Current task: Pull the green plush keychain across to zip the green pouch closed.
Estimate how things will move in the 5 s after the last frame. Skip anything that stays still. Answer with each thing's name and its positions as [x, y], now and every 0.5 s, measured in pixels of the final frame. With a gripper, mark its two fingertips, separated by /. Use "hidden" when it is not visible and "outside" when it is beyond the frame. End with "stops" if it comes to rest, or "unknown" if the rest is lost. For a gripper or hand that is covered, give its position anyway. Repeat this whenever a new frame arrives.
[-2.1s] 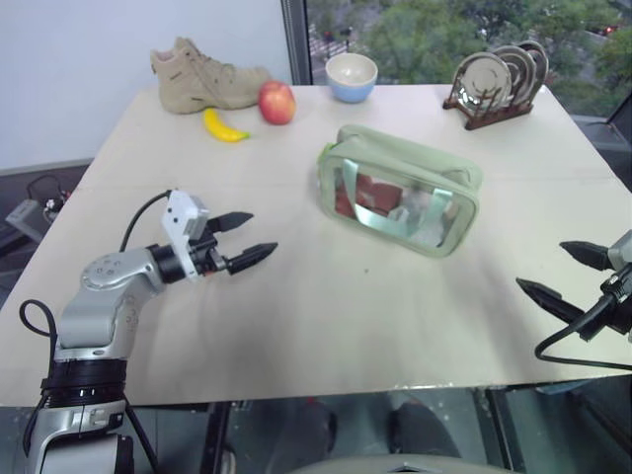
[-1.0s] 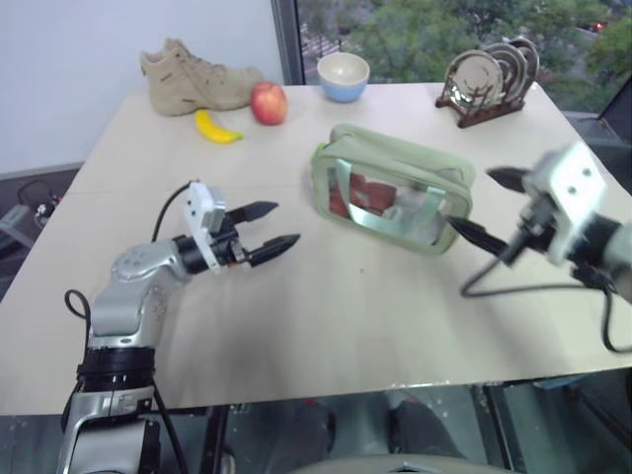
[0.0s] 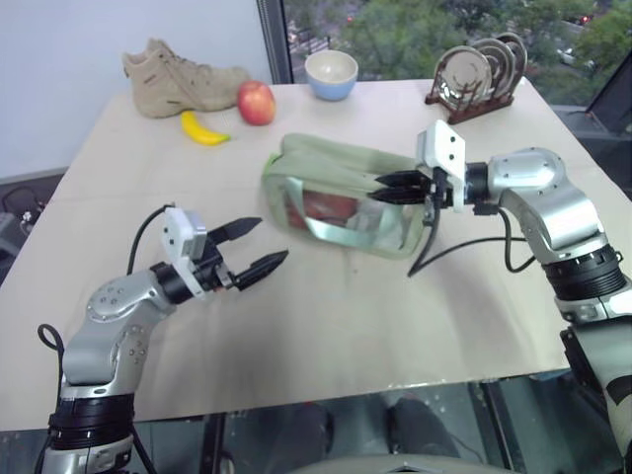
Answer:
green pouch with clear window: [346, 197] [353, 218] [355, 221] [359, 221] [358, 221] [357, 220] [357, 220] [357, 220] [354, 218] [351, 215] [349, 216]
green plush keychain: [275, 166] [258, 208] [266, 208] [270, 207] [269, 207] [268, 207] [267, 206] [268, 207] [269, 176] [279, 140] [316, 166]
left gripper: [263, 219]/[289, 251] [254, 229]/[281, 261] [260, 236]/[288, 266] [264, 228]/[292, 255] [260, 230]/[281, 249] [256, 232]/[271, 244] [260, 228]/[267, 233] [269, 216]/[274, 222] [271, 183]/[277, 190] [279, 143]/[283, 157] [303, 153]/[303, 187]
right gripper: [374, 180]/[366, 196] [385, 186]/[378, 200] [383, 189]/[378, 234] [393, 171]/[383, 217] [383, 183]/[374, 216] [373, 196]/[365, 215] [369, 201]/[360, 215] [368, 201]/[359, 215] [367, 200]/[358, 214] [363, 198]/[355, 211] [357, 198]/[350, 212]

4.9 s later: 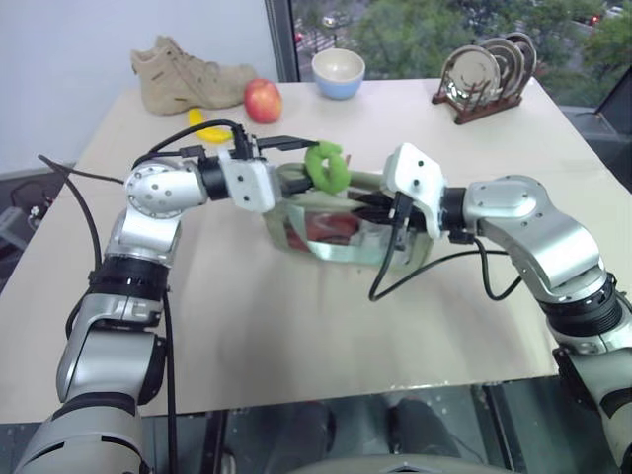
green plush keychain: [327, 167] [273, 162] [276, 162] [276, 162] [275, 161] [276, 159] [309, 162] [321, 164] stops
left gripper: [320, 143]/[317, 181] [235, 193]/[248, 210] [249, 187]/[264, 207] [259, 214]/[272, 234] [255, 190]/[272, 203] [253, 166]/[275, 174] [262, 151]/[283, 163] [256, 176]/[271, 191] [255, 200]/[265, 218] [261, 213]/[268, 228] [273, 215]/[278, 224]

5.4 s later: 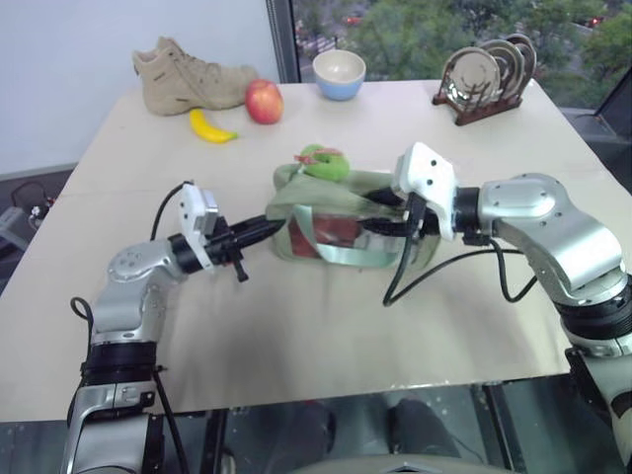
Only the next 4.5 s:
green pouch with clear window: [354, 216] [363, 216] [365, 215] [367, 216] [374, 213] [363, 196] stops
green plush keychain: [324, 163] [331, 162] [329, 161] [353, 163] [352, 123] [423, 109] [478, 156] [456, 222] [451, 217] [442, 214]
left gripper: [282, 216]/[286, 221] [289, 218]/[293, 222] [291, 219]/[295, 223] [293, 212]/[297, 216] [300, 209]/[304, 213] [293, 206]/[297, 210] [292, 204]/[296, 208] [293, 203]/[297, 207] [293, 206]/[298, 209] [254, 232]/[278, 261]
right gripper: [362, 196]/[357, 222] [354, 151]/[337, 190] [337, 155]/[329, 172] [357, 164]/[353, 174] [363, 118]/[358, 131] [436, 106]/[429, 118] [488, 154]/[480, 164] [447, 221]/[441, 229] [449, 214]/[441, 225] [512, 215]/[472, 252]

